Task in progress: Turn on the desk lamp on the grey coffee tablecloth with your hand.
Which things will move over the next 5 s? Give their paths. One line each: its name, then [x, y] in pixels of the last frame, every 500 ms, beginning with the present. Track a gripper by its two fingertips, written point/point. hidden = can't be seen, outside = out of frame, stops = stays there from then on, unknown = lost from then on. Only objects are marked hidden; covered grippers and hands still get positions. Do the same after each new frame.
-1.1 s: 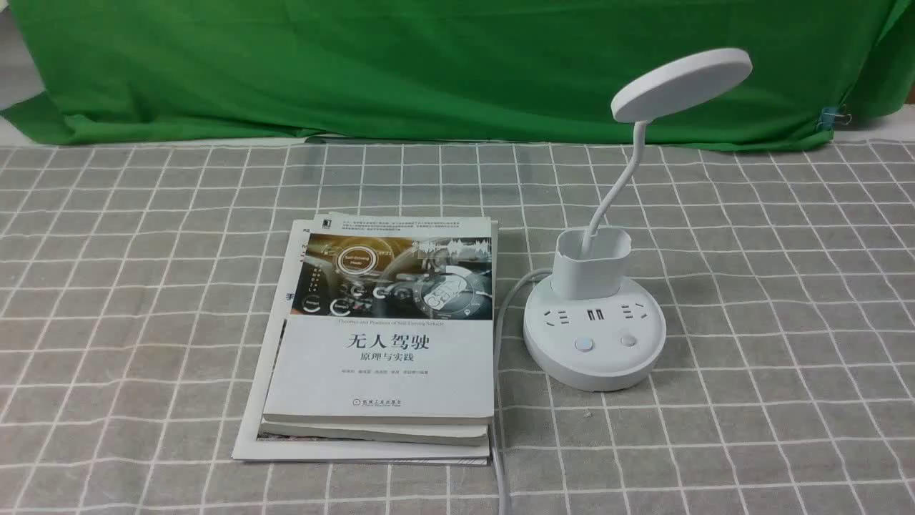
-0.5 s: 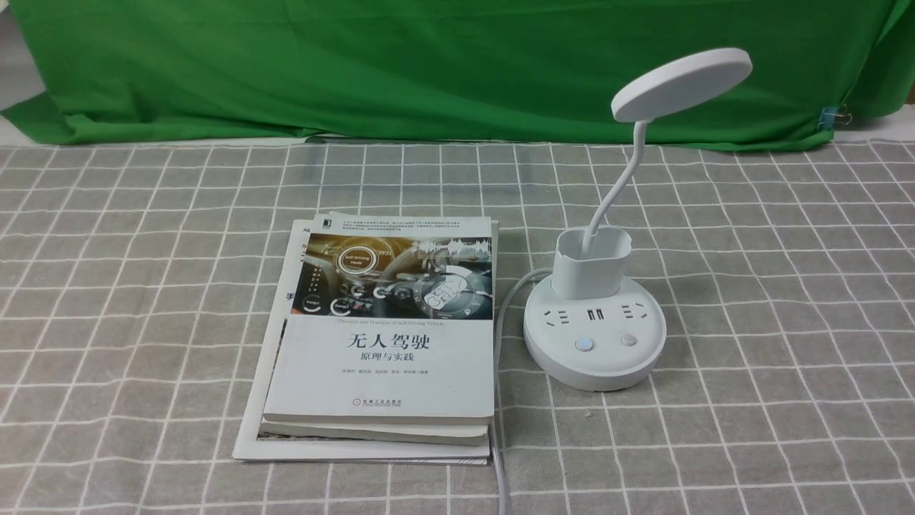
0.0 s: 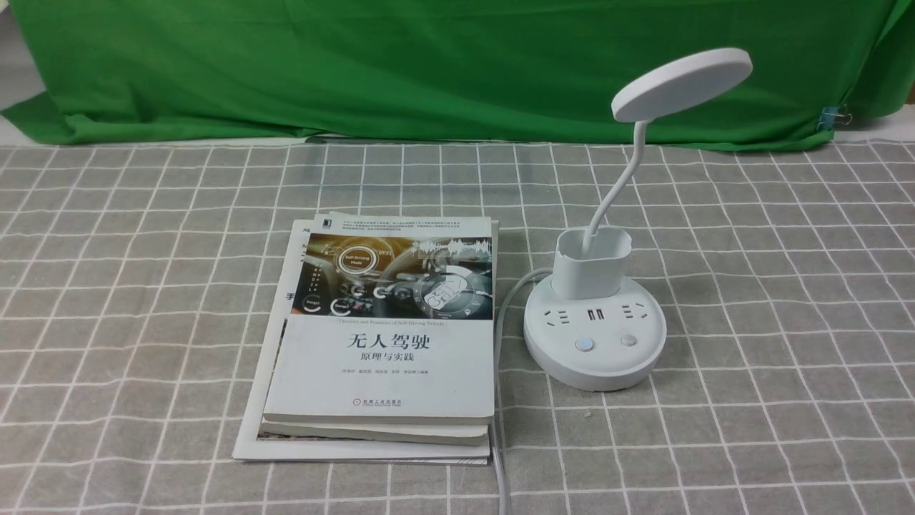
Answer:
robot's right gripper: outside outside outside [908, 409]/outside [682, 329]/[685, 327] [638, 325]/[641, 324] [634, 324]/[637, 323] [625, 313]/[628, 311] [627, 317]/[630, 316] [635, 315]/[638, 314] [635, 326]/[638, 325]

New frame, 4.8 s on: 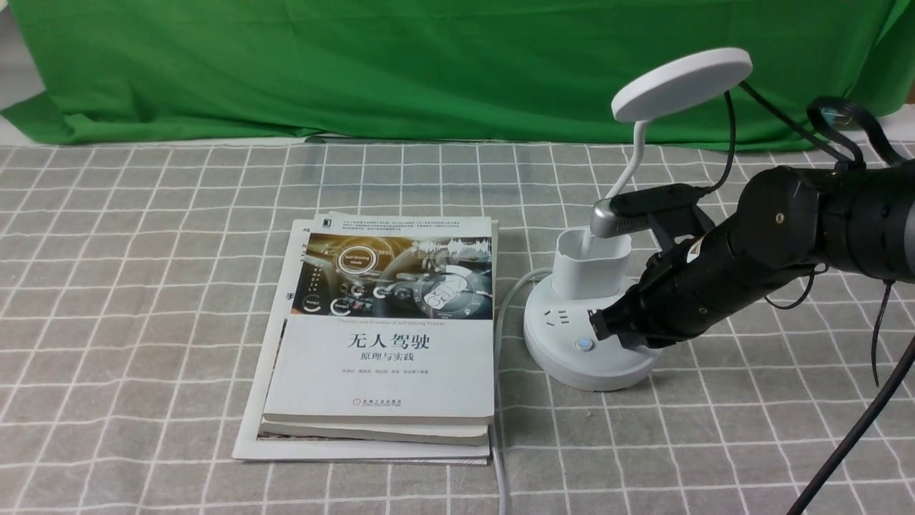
robot's right gripper: [630, 334]/[633, 333] [670, 308]/[673, 307] [796, 458]/[800, 456] [872, 444]/[875, 443] outside outside outside outside outside outside outside

